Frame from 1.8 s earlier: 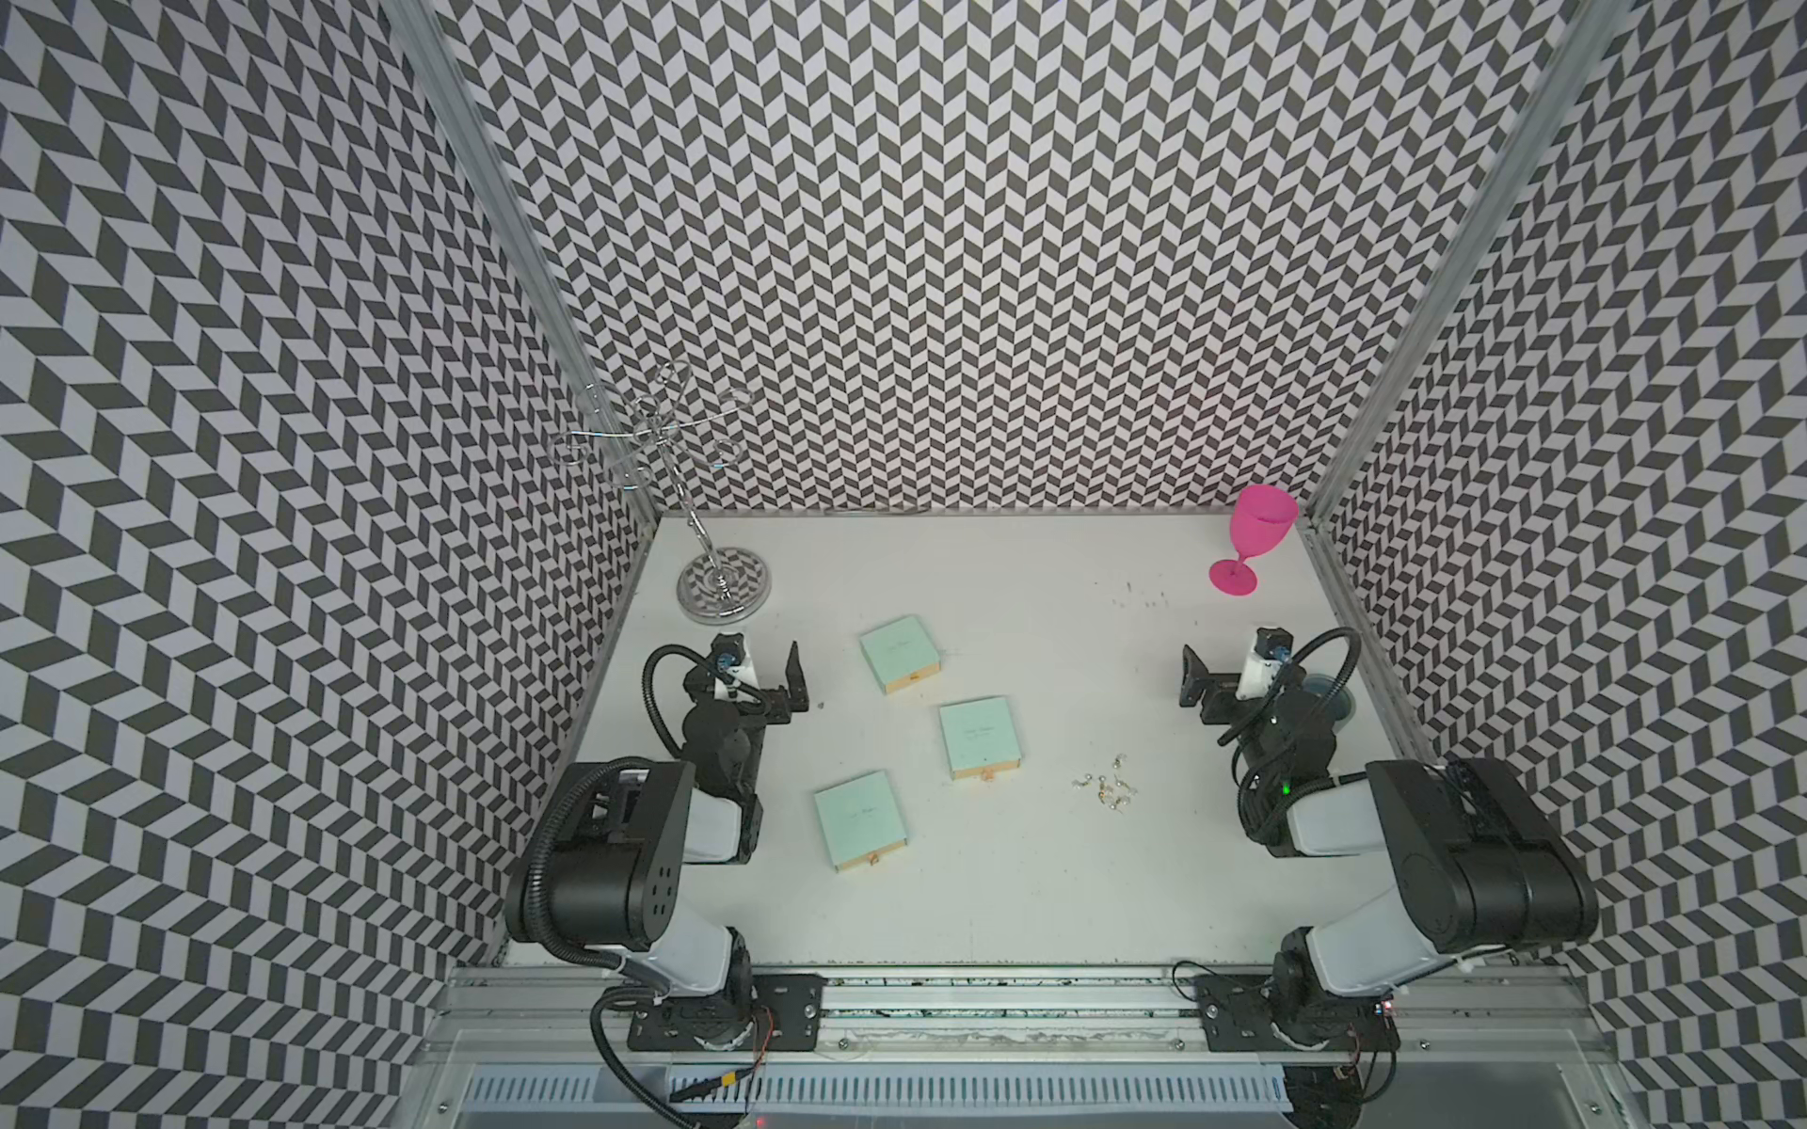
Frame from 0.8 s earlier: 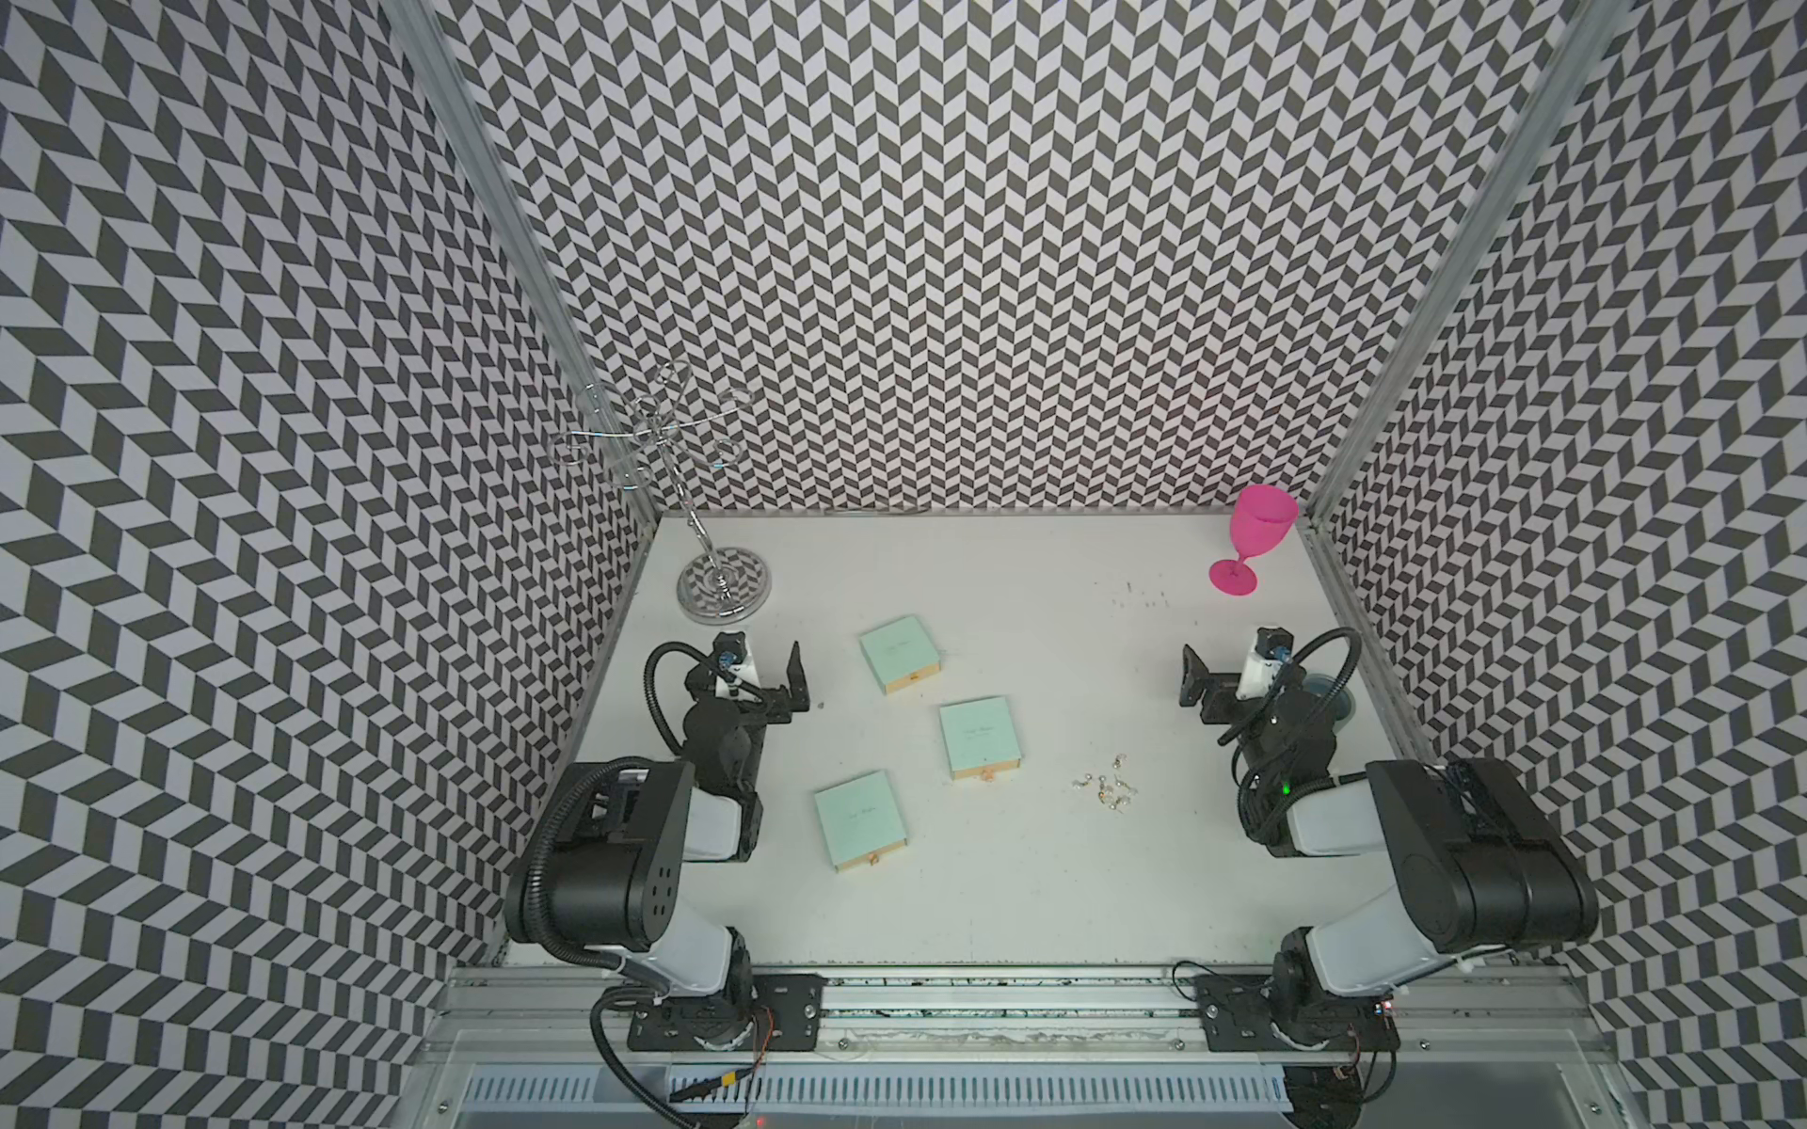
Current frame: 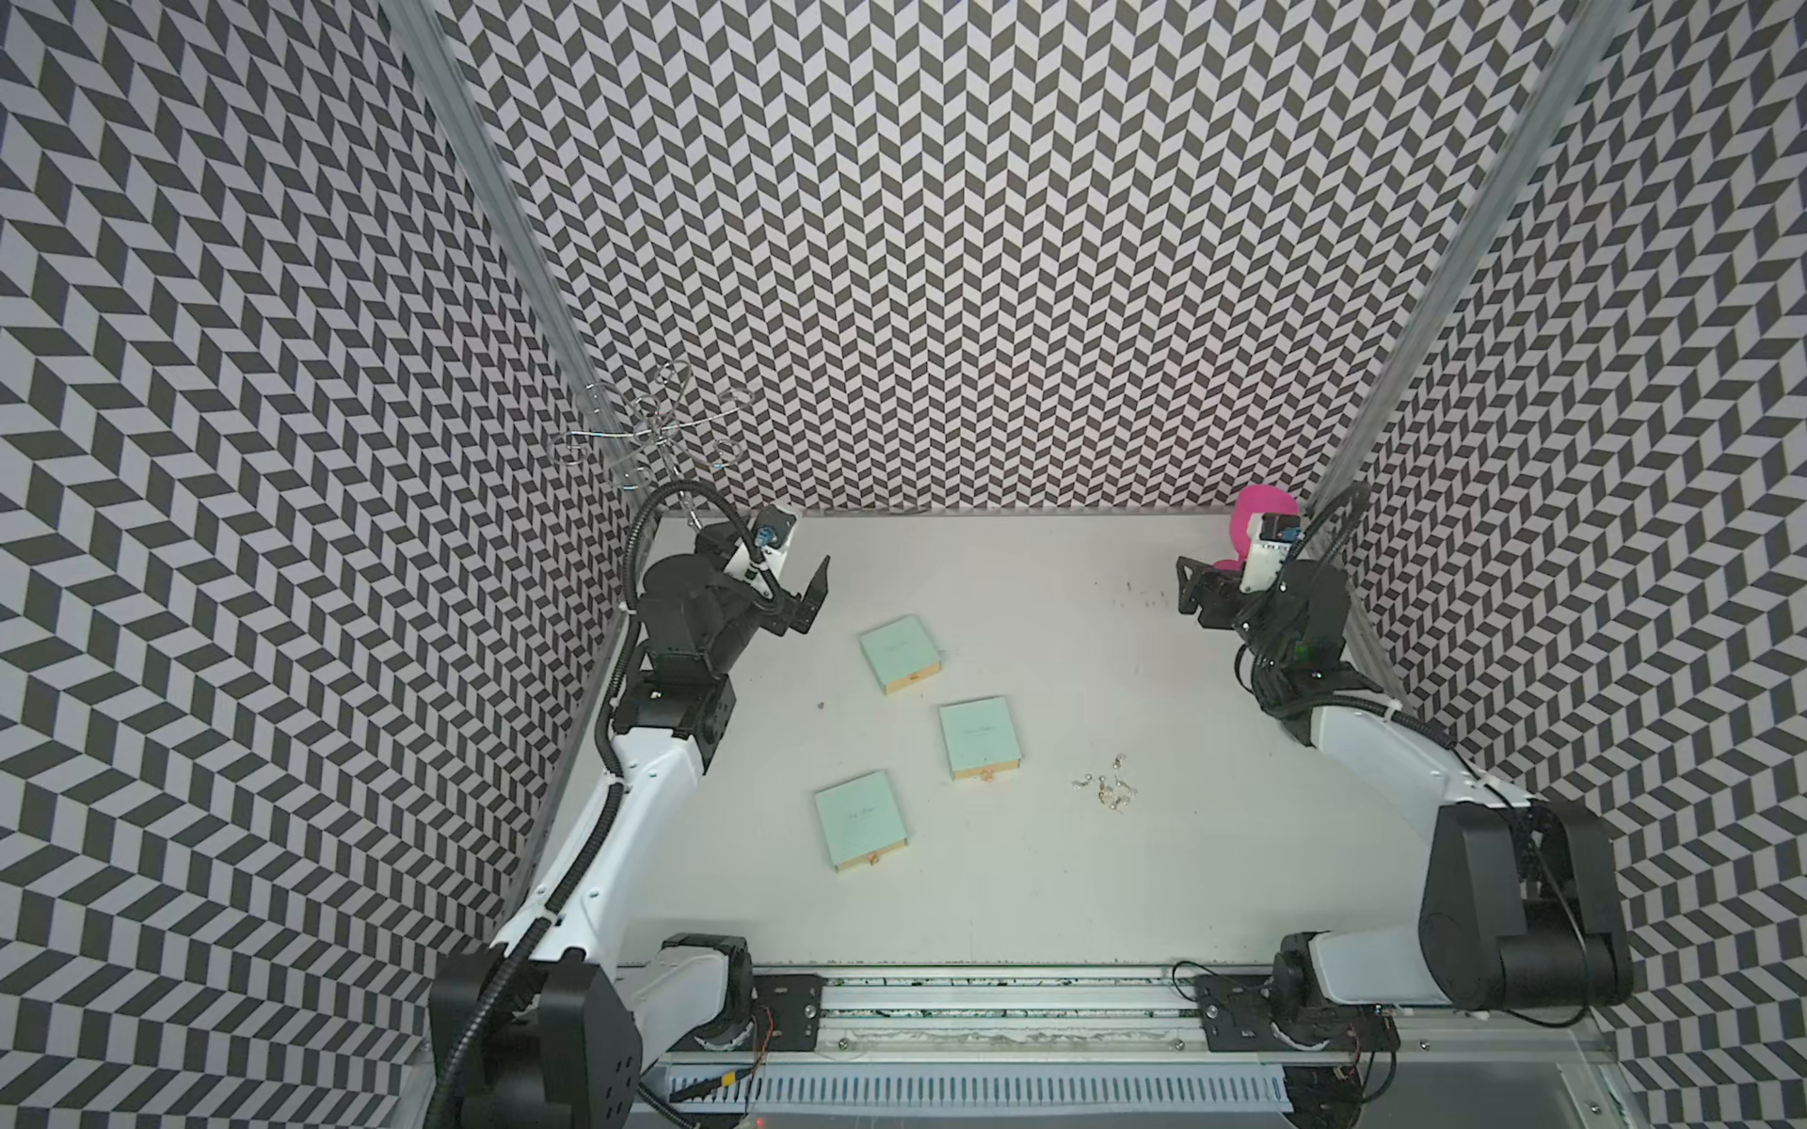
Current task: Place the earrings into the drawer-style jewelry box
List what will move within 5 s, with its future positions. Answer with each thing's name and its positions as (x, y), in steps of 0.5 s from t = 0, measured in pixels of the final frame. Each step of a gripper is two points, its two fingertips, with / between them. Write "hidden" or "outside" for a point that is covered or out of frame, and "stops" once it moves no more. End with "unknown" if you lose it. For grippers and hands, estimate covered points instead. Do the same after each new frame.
left gripper: (782, 553)/(830, 556) (831, 588)/(868, 601) (850, 587)/(882, 601) (859, 579)/(890, 593) (873, 589)/(904, 603) (920, 627)/(947, 643) (926, 659)/(941, 678) (931, 672)/(940, 695) (932, 678)/(940, 702) stops
right gripper: (1177, 559)/(1231, 559) (1053, 679)/(1078, 660) (1015, 735)/(1029, 713) (1001, 766)/(1009, 745) (998, 752)/(1004, 736) (1008, 724)/(1017, 708) (990, 721)/(999, 706) (989, 728)/(997, 714) stops

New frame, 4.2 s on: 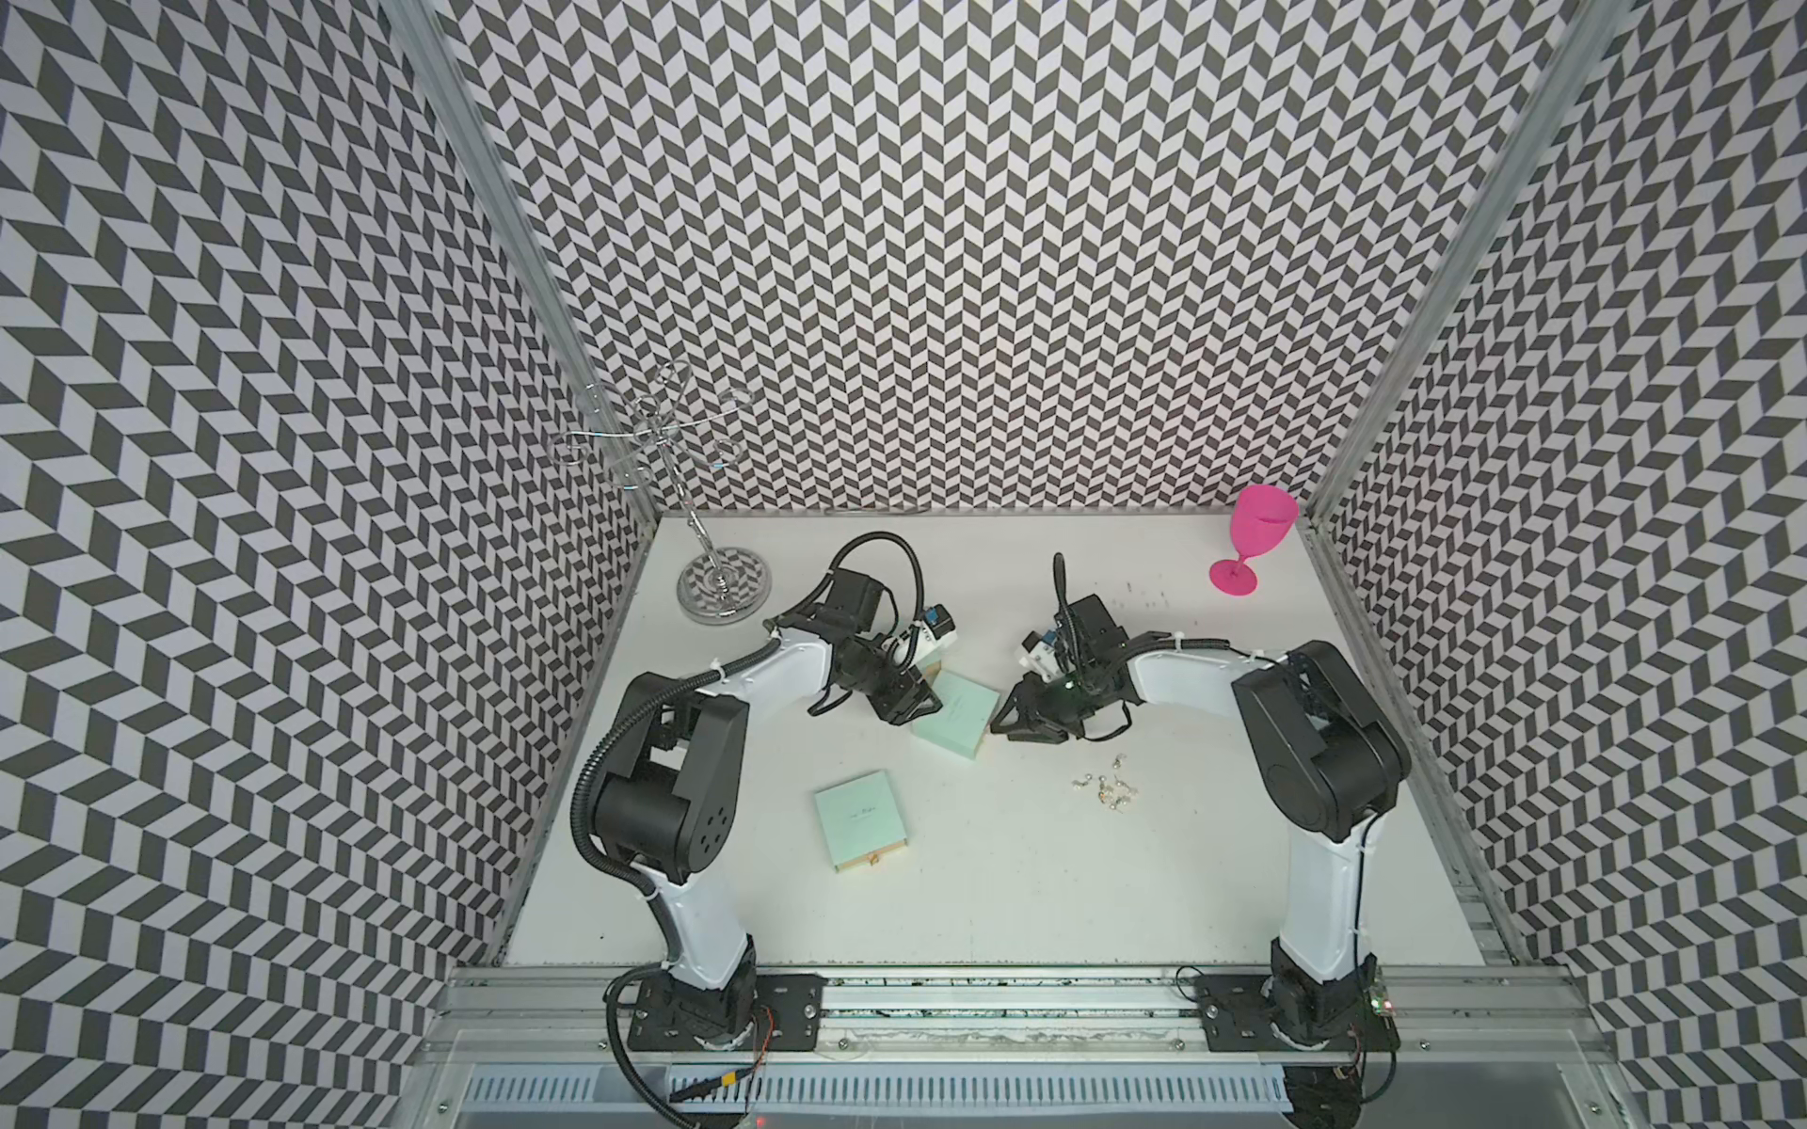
right gripper: (988, 731)/(997, 720) (986, 731)/(993, 721) (983, 731)/(989, 722) (990, 732)/(992, 726) (997, 737)/(999, 731) (1008, 742)/(1011, 737) (1019, 754)/(1022, 748) (1023, 756)/(1026, 750) (1026, 757)/(1029, 750) (1028, 759)/(1033, 748) (1050, 723)/(1059, 708)

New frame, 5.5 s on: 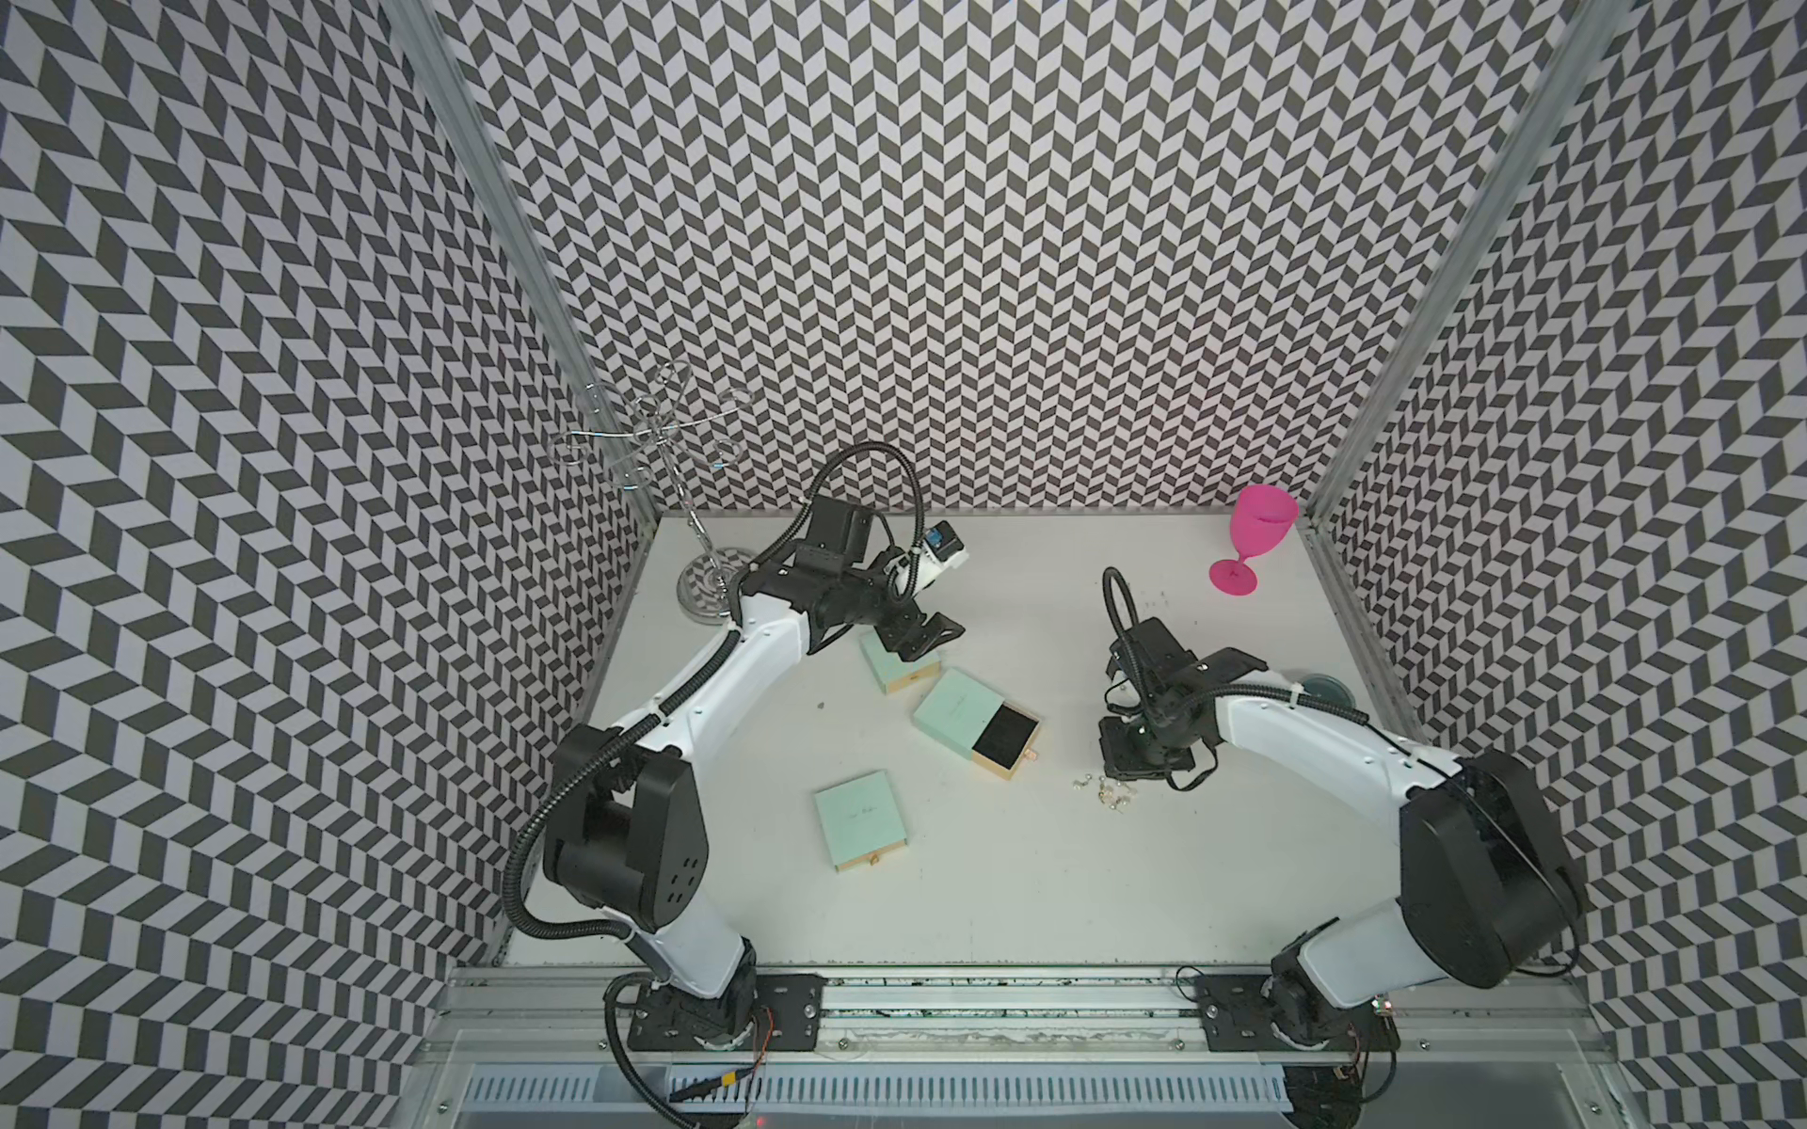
left gripper: (940, 612)/(966, 629) (938, 627)/(962, 644) (936, 641)/(959, 658) (935, 647)/(957, 664) (935, 650)/(957, 667) (935, 652)/(958, 669) stops
right gripper: (1107, 779)/(1104, 759) (1099, 781)/(1094, 765) (1090, 784)/(1085, 771) (1087, 785)/(1081, 773) (1087, 785)/(1081, 774) (1087, 784)/(1081, 775) (1087, 780)/(1081, 771) (1083, 783)/(1076, 773) (1076, 794)/(1067, 783) stops

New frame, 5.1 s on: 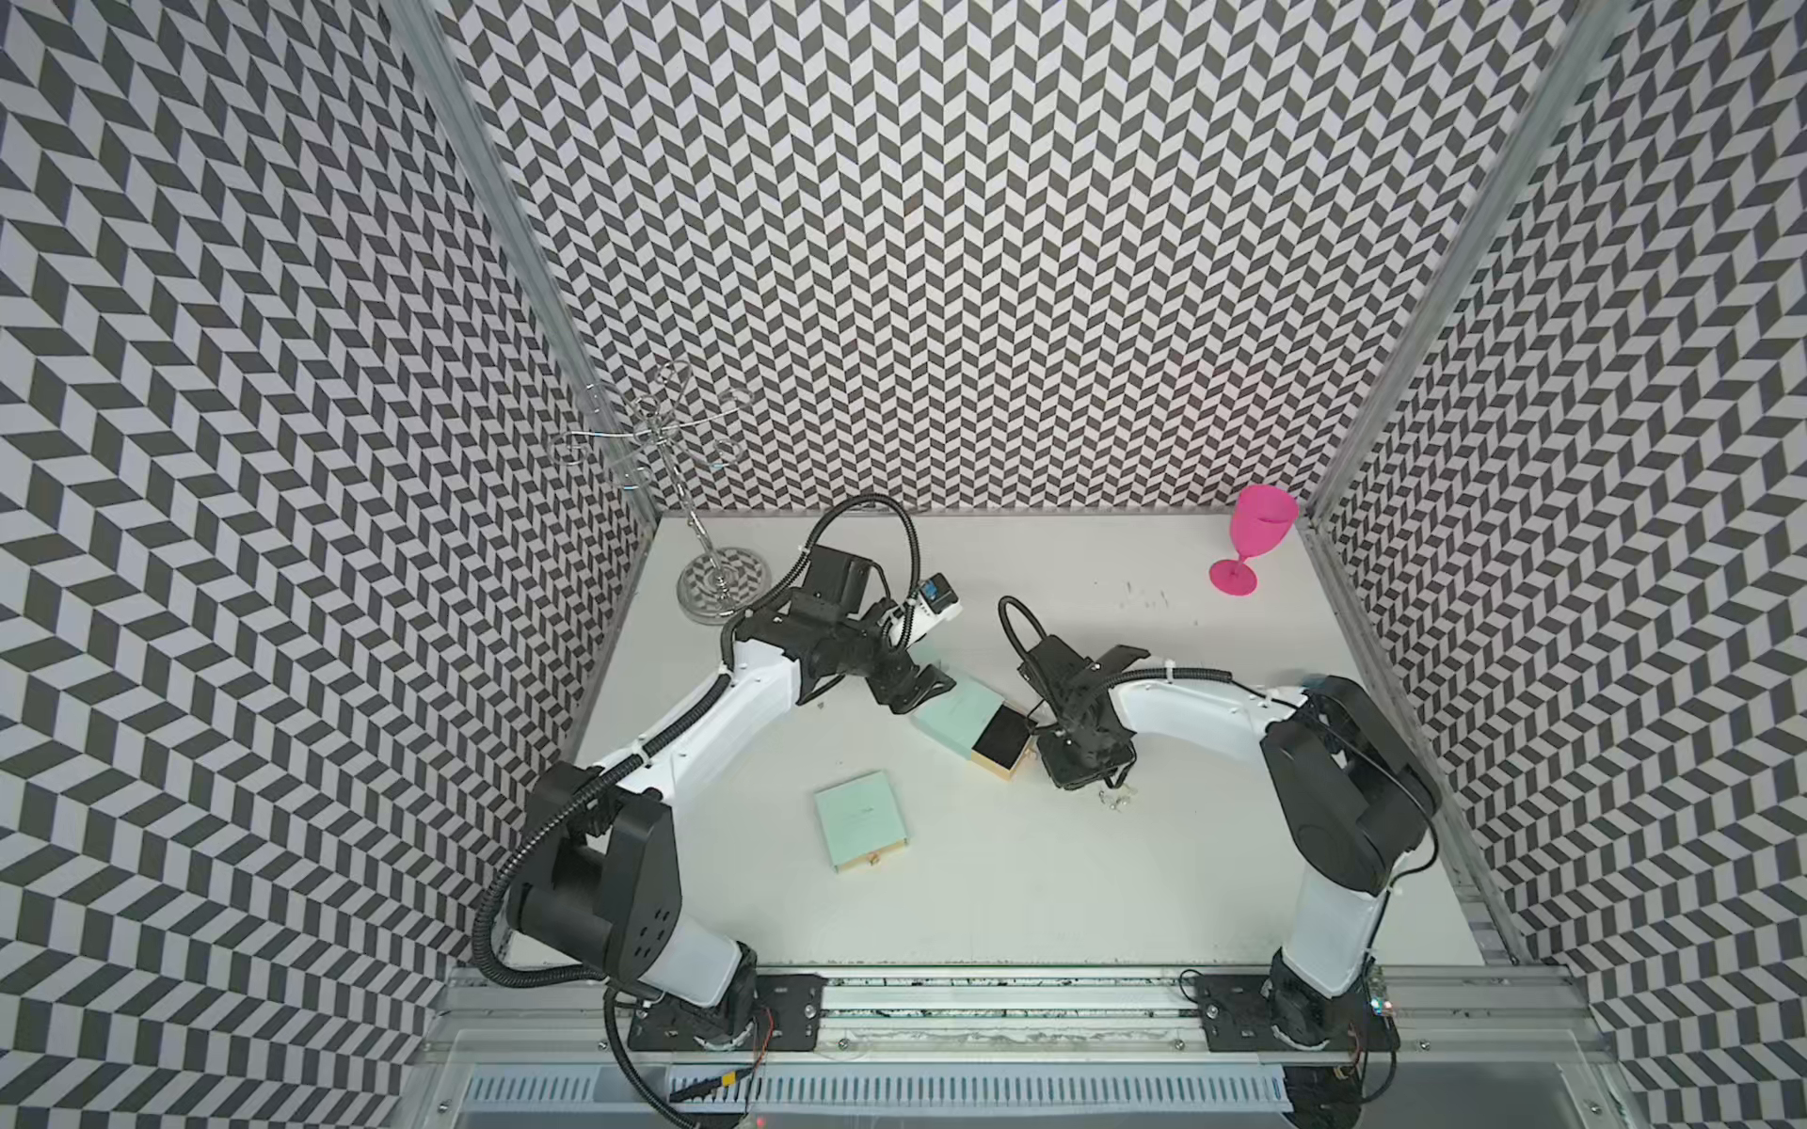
right gripper: (1067, 787)/(1059, 779) (1073, 793)/(1065, 785) (1073, 796)/(1067, 787) (1071, 791)/(1066, 782) (1067, 772)/(1061, 764) (1049, 740)/(1044, 733) (1022, 733)/(1016, 727) (998, 743)/(992, 737) stops

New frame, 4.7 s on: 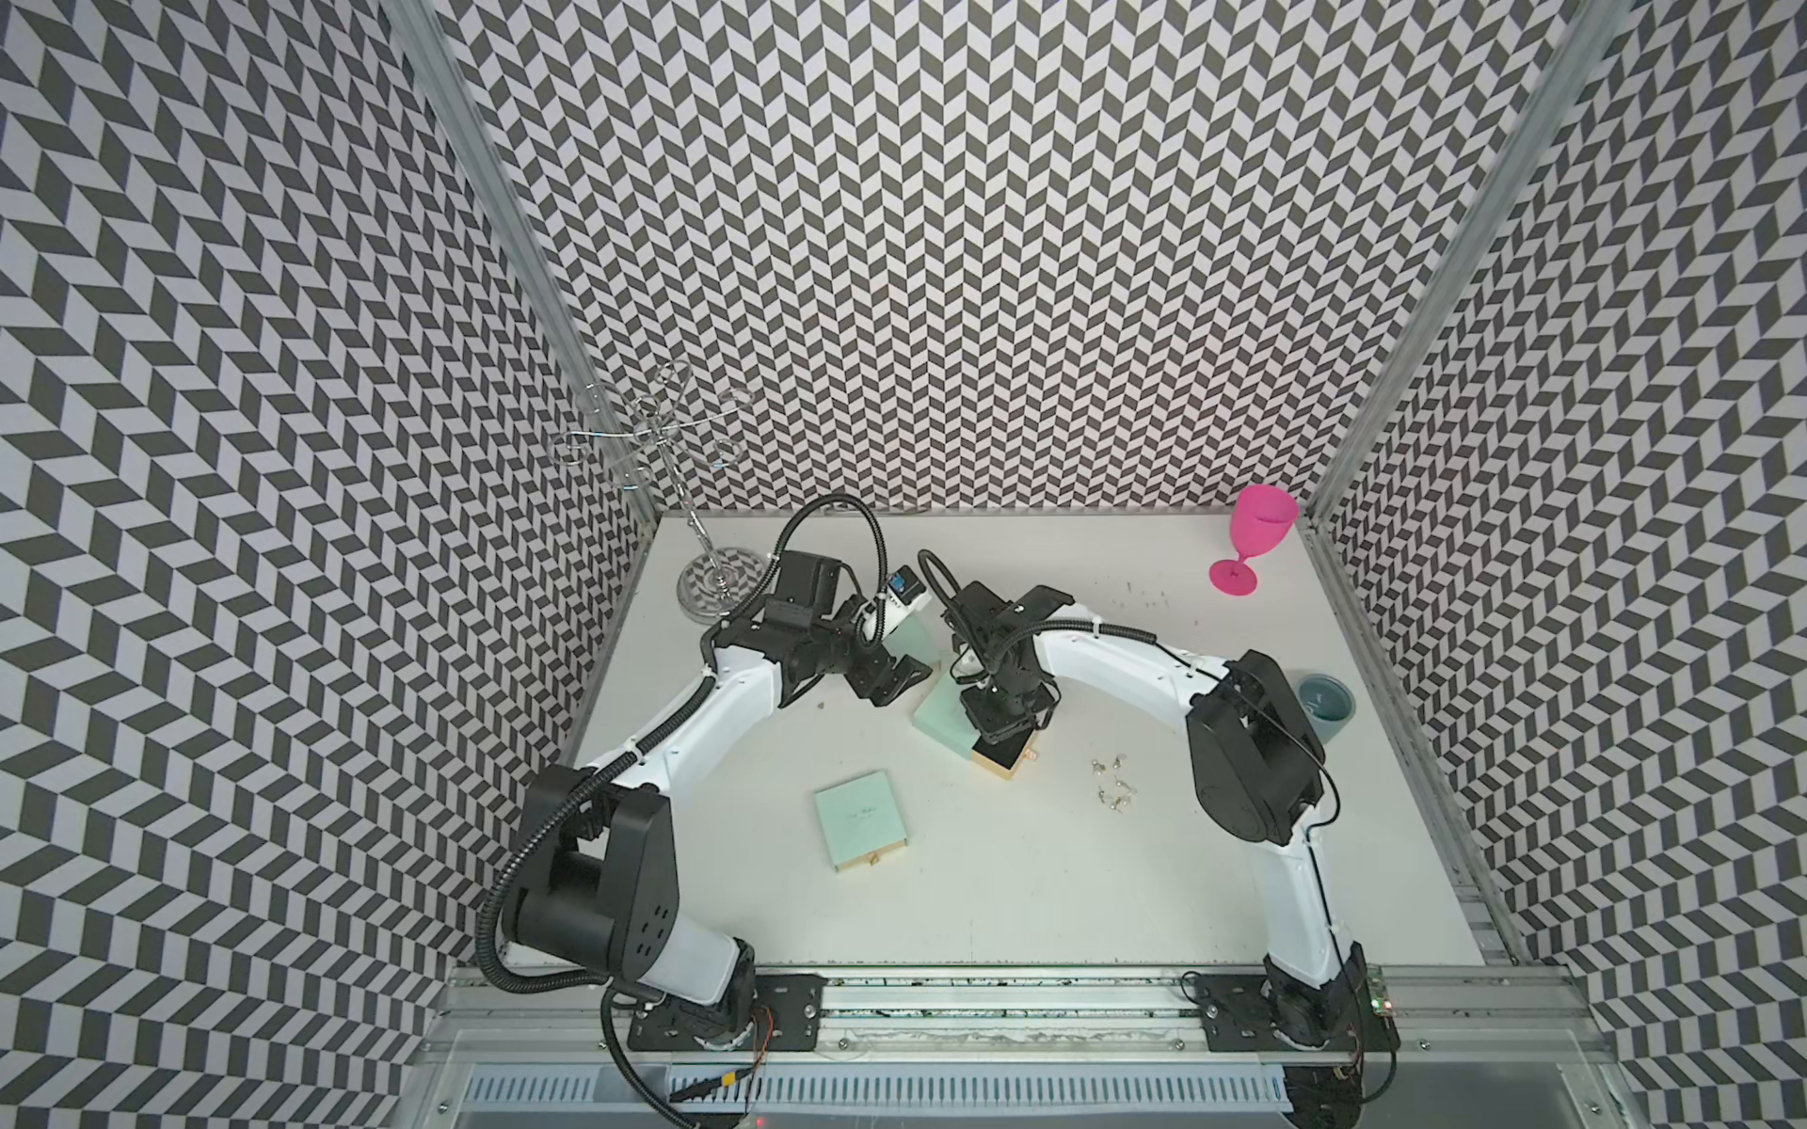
right gripper: (991, 745)/(985, 739) (992, 746)/(987, 741) (994, 748)/(988, 742) (994, 748)/(988, 742) (996, 748)/(986, 740) (999, 725)/(988, 717) (1067, 756)/(1056, 747) (1102, 801)/(1091, 793) stops

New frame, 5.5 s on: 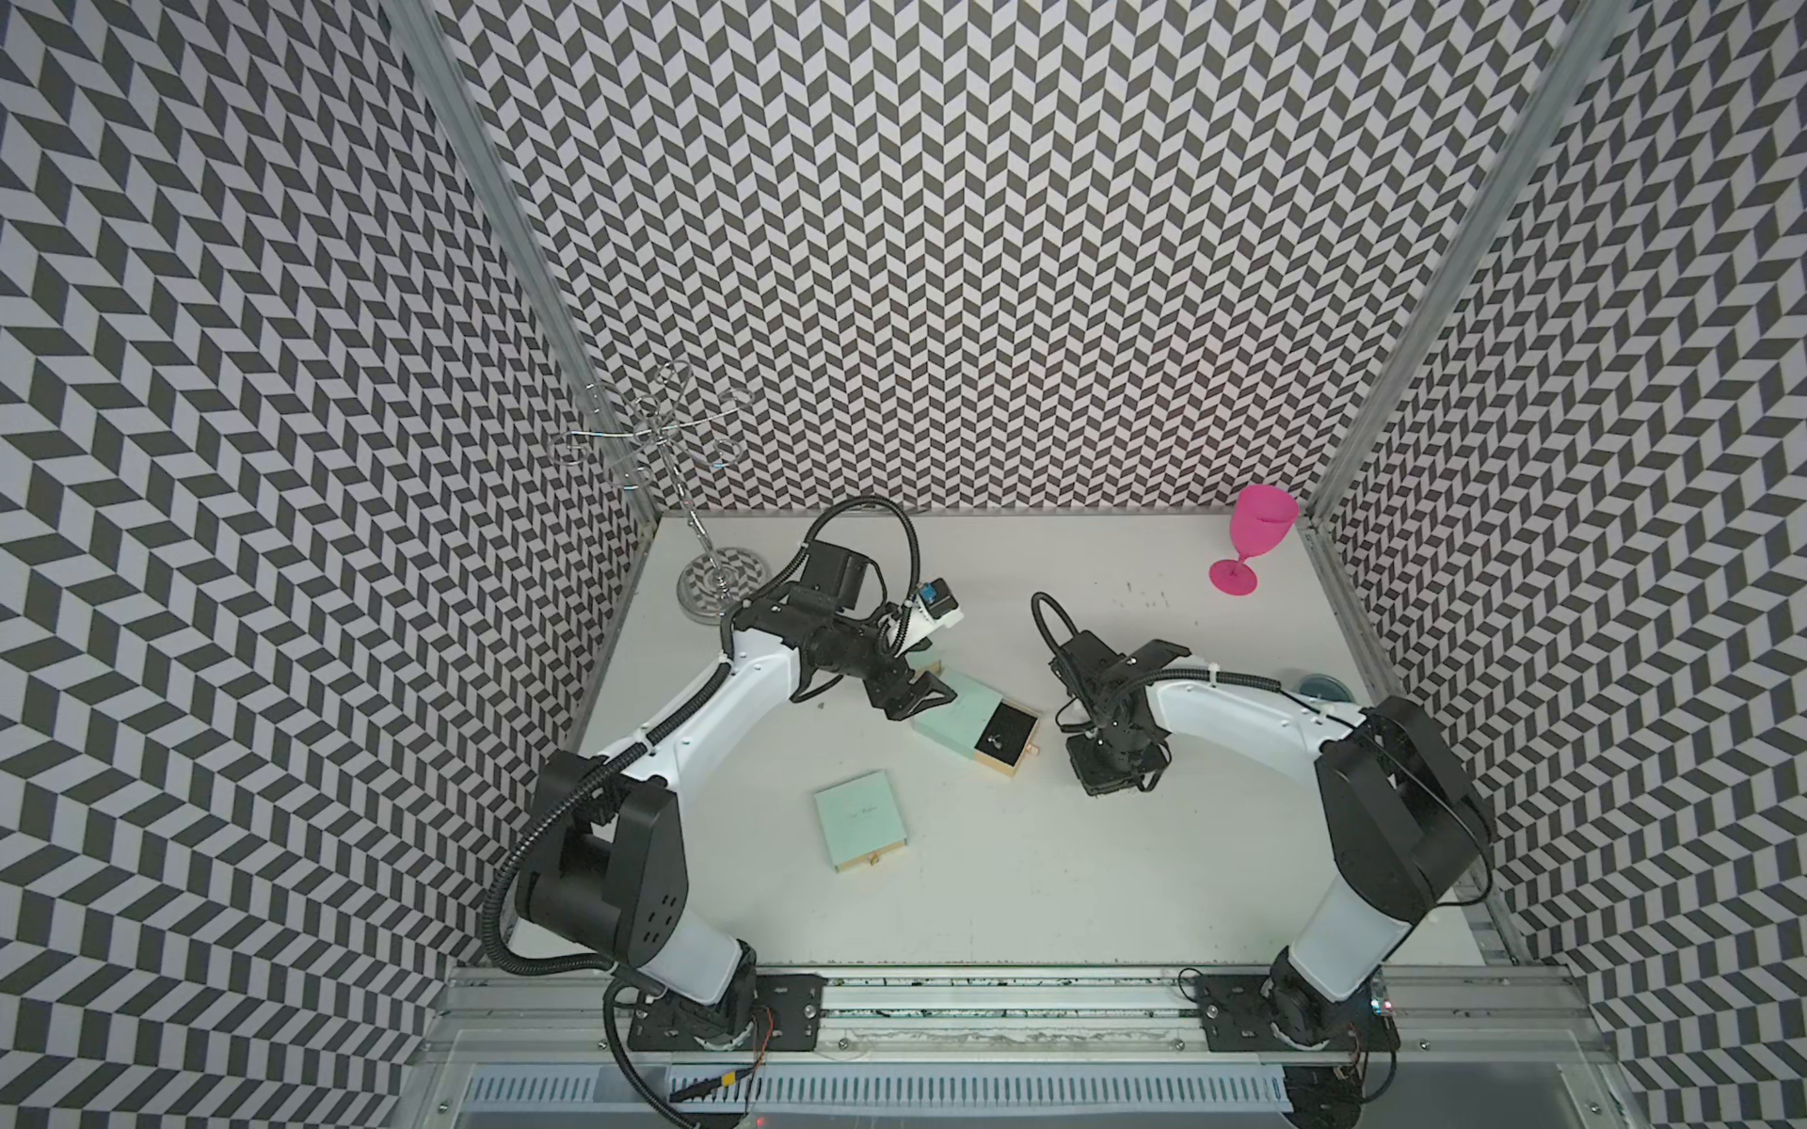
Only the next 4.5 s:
right gripper: (1095, 793)/(1090, 787) (1076, 759)/(1070, 754) (1056, 725)/(1050, 720) (1016, 714)/(1011, 708) (1008, 728)/(1002, 723) stops

